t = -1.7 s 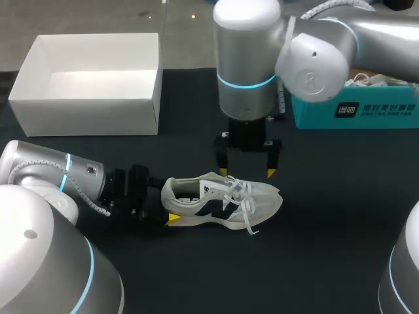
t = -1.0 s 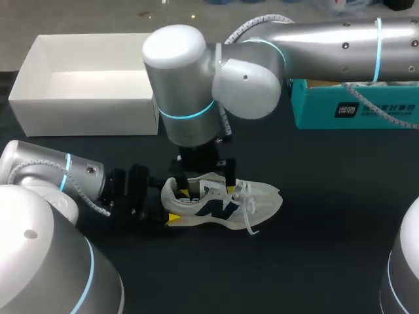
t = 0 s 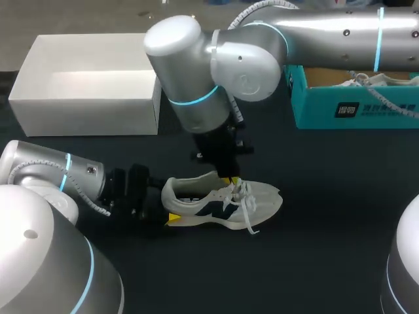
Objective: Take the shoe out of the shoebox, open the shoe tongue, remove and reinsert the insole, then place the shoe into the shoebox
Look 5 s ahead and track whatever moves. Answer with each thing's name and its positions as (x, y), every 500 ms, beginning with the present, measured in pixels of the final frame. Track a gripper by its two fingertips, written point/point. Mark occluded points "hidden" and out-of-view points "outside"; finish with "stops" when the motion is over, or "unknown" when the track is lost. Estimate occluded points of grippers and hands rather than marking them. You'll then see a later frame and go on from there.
robot's right gripper: (233, 184)/(234, 184) (269, 186)/(270, 186) (278, 199)/(278, 199) (256, 185)/(279, 188) (213, 174)/(251, 167) (188, 191)/(221, 169) (187, 204)/(207, 172) (205, 188)/(208, 170) (206, 175)/(206, 175) (207, 183)/(207, 183) (214, 201)/(214, 201)

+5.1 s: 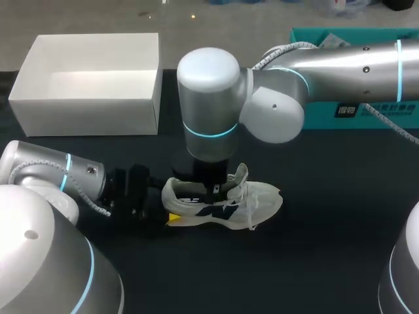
black insole: (221, 207) (221, 207) (221, 206) (221, 206) (220, 207) (220, 200) (221, 195) (219, 184) (213, 190) stops
robot's right gripper: (215, 203)/(215, 203) (209, 198)/(209, 198) (208, 200)/(210, 192) (211, 211)/(213, 199) (211, 207)/(211, 206) (213, 192)/(213, 192) (218, 178)/(218, 178) (217, 173)/(217, 173) (205, 180)/(207, 170) (199, 180)/(201, 170) (192, 175)/(192, 173)

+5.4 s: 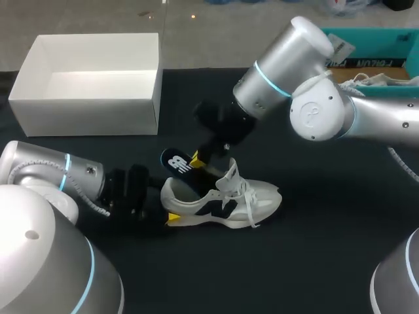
black insole: (205, 183) (198, 178) (193, 169) (188, 159) (187, 147) (189, 135) (189, 113) (218, 94) (253, 89) (272, 99) (279, 116)
robot's right gripper: (193, 166)/(193, 165) (188, 163)/(188, 160) (192, 175)/(192, 171) (184, 157)/(184, 156) (176, 117)/(176, 117) (185, 120)/(185, 119) (184, 105)/(184, 105) (216, 82)/(216, 82) (250, 75)/(250, 75) (270, 91)/(270, 91) (276, 104)/(276, 103)

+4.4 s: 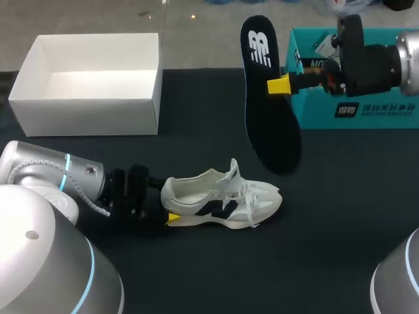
black insole: (270, 96) (278, 113) (283, 124) (284, 128) stops
robot's left gripper: (178, 194)/(179, 218) (178, 194)/(179, 218) (178, 194)/(179, 218) (178, 194)/(179, 218) (169, 194)/(169, 222) (166, 190)/(167, 216) (164, 190)/(167, 217) (165, 190)/(167, 217) (165, 190)/(167, 217) (165, 186)/(166, 214) (163, 177)/(165, 206)
robot's right gripper: (268, 87)/(268, 86) (274, 100)/(274, 100) (283, 114)/(283, 114) stops

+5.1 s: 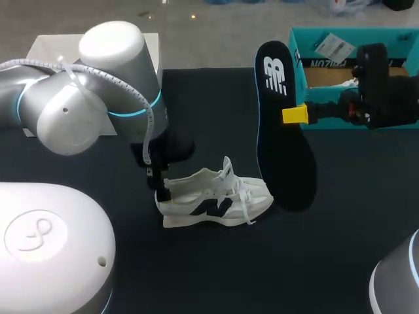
white sneaker: (213, 198) (213, 198) (213, 198) (212, 195) (210, 191) (206, 192) (200, 194) (194, 191) (189, 187) (184, 184) (186, 183)
robot's left gripper: (165, 172)/(167, 201) (182, 154)/(184, 176) (204, 161)/(205, 178) (207, 180)/(208, 184) (207, 180)/(207, 182) (200, 178)/(199, 179) (198, 177)/(196, 178) (202, 188)/(200, 188) (200, 183)/(199, 182) (200, 177)/(199, 176) (205, 175)/(204, 174)

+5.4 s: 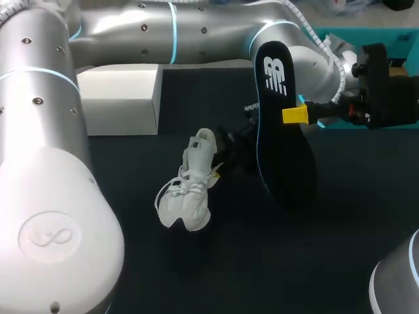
white sneaker: (190, 183) (200, 185) (206, 195) (212, 205) stops
black insole: (285, 128) (285, 128) (285, 128) (285, 128) (285, 128) (285, 128) (286, 119) (291, 95) (296, 71) (292, 60) (285, 52)
robot's left gripper: (205, 175)/(204, 174) (214, 176)/(213, 175) (223, 195)/(221, 194) (238, 194)/(220, 181) (242, 163)/(211, 147) (231, 132)/(198, 121) (236, 114)/(202, 112) (246, 63)/(213, 78) (244, 44)/(218, 71) (234, 43)/(223, 72) (233, 27)/(229, 58)
robot's right gripper: (283, 117)/(283, 117) (283, 117)/(283, 117) (283, 117)/(283, 117) (283, 117)/(283, 117) (283, 117)/(283, 117) (283, 117)/(283, 117) (286, 108)/(286, 108) (298, 62)/(298, 63) (304, 48)/(304, 48) (310, 50)/(310, 51) (311, 47)/(311, 48)

